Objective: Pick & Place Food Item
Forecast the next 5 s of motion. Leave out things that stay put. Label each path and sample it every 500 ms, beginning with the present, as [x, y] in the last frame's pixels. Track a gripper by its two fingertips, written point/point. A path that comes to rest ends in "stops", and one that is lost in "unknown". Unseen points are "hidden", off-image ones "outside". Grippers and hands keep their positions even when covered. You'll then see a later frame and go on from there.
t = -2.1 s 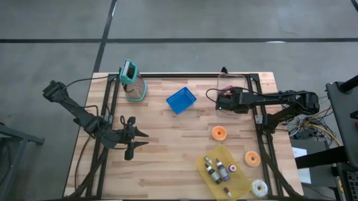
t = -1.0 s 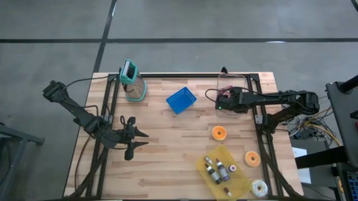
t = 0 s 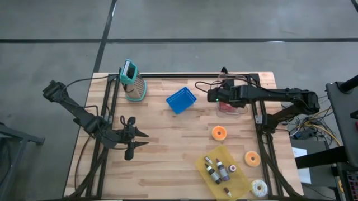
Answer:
robot's right gripper: [216, 91]/[224, 91] [211, 104]/[218, 102] [202, 117]/[208, 114] [204, 135]/[210, 133] [204, 142]/[211, 139] [209, 138]/[217, 137] [210, 133]/[218, 132] [211, 135]/[219, 134] [212, 135]/[219, 134] [214, 135]/[217, 134] [215, 134]/[215, 134]

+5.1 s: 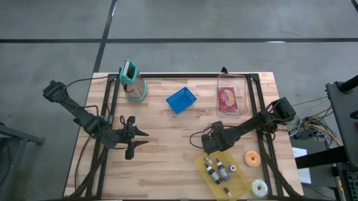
robot's right gripper: [215, 134]/[215, 134] [215, 134]/[215, 134] [206, 131]/[206, 131] [192, 122]/[192, 122] [189, 106]/[190, 106] [184, 92]/[184, 92] [177, 91]/[178, 90] [178, 95]/[178, 95] [177, 100]/[177, 100] [176, 105]/[176, 105] [182, 107]/[183, 107]

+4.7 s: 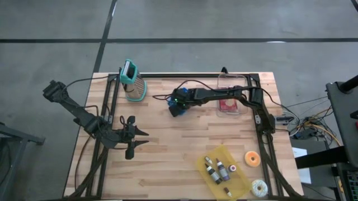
robot's right gripper: [179, 105]/[179, 105] [183, 107]/[183, 107] [182, 107]/[184, 106] [181, 108]/[185, 105] [180, 108]/[185, 105] [177, 105]/[181, 103] [180, 105]/[183, 103] [191, 121]/[195, 118] [195, 147]/[198, 144] [202, 155]/[206, 152] [222, 151]/[226, 149]

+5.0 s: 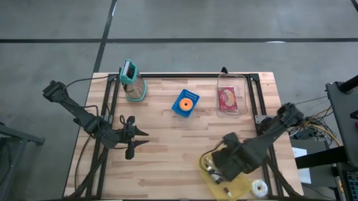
robot's right gripper: [224, 151]/[228, 149] [241, 151]/[245, 150] [245, 154]/[249, 153] [245, 162]/[249, 161] [245, 161]/[249, 160] [248, 160]/[252, 159] [249, 156]/[253, 155] [247, 156]/[251, 155] [246, 158]/[250, 157] [245, 159]/[248, 158] [244, 160]/[247, 159]

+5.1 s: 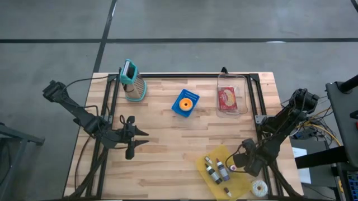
pale peach donut: hidden hidden hidden hidden hidden hidden [230, 139] [225, 125] [224, 125] [218, 109] [211, 95]
robot's right gripper: [244, 160]/[247, 159] [245, 159]/[246, 159] [245, 159]/[245, 159] [247, 162]/[248, 162] [244, 159]/[244, 158] [237, 152]/[237, 152] [227, 140]/[228, 140] [226, 128]/[226, 128] [225, 128]/[225, 128] [218, 114]/[218, 113] [207, 97]/[207, 97]

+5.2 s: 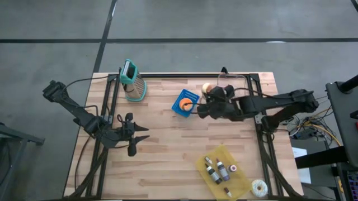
pale peach donut: [208, 90] [197, 91] [190, 91] hidden hidden hidden hidden hidden hidden [188, 104] [188, 104]
robot's right gripper: [205, 93]/[205, 93] [190, 91]/[190, 91] [186, 97]/[186, 97] [183, 105]/[183, 105] [184, 108]/[184, 108] [183, 109]/[183, 108] [182, 110]/[184, 108] [181, 110]/[185, 107] [181, 110]/[184, 106] [181, 105]/[183, 102] [180, 130]/[181, 128]

